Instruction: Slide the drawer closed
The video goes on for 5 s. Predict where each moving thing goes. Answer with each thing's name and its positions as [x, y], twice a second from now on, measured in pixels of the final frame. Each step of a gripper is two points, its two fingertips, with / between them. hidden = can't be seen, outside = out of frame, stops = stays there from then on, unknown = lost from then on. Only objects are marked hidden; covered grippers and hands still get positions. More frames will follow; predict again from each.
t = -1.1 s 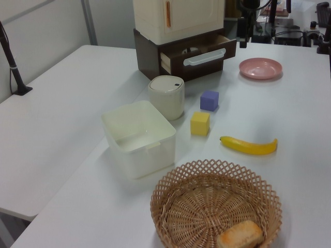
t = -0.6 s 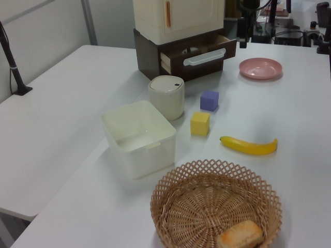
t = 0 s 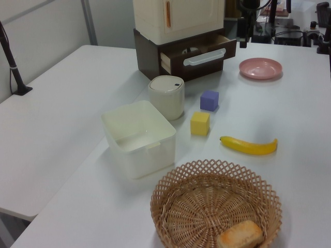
dark brown drawer with white handle: [198, 53] [198, 53] [198, 53] [198, 53] [198, 53] [198, 53] [198, 53] [197, 53] [192, 48] [188, 45] [188, 45]
gripper: [250, 38]/[243, 48] [249, 39]/[244, 48] [247, 46]/[246, 48] [246, 49]/[246, 49] [241, 55]/[241, 55] [225, 70]/[225, 70] [213, 74]/[213, 74] [207, 75]/[207, 75] [199, 68]/[199, 68] [191, 60]/[191, 60] [191, 60]/[191, 60]

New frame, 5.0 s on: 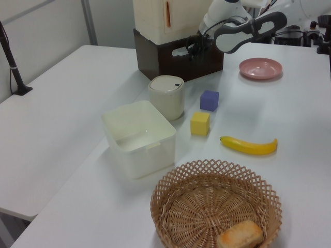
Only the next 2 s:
gripper: [191, 60]/[191, 60] [196, 54]/[196, 54] [212, 55]/[212, 55] [238, 44]/[236, 47] [250, 30]/[246, 40]

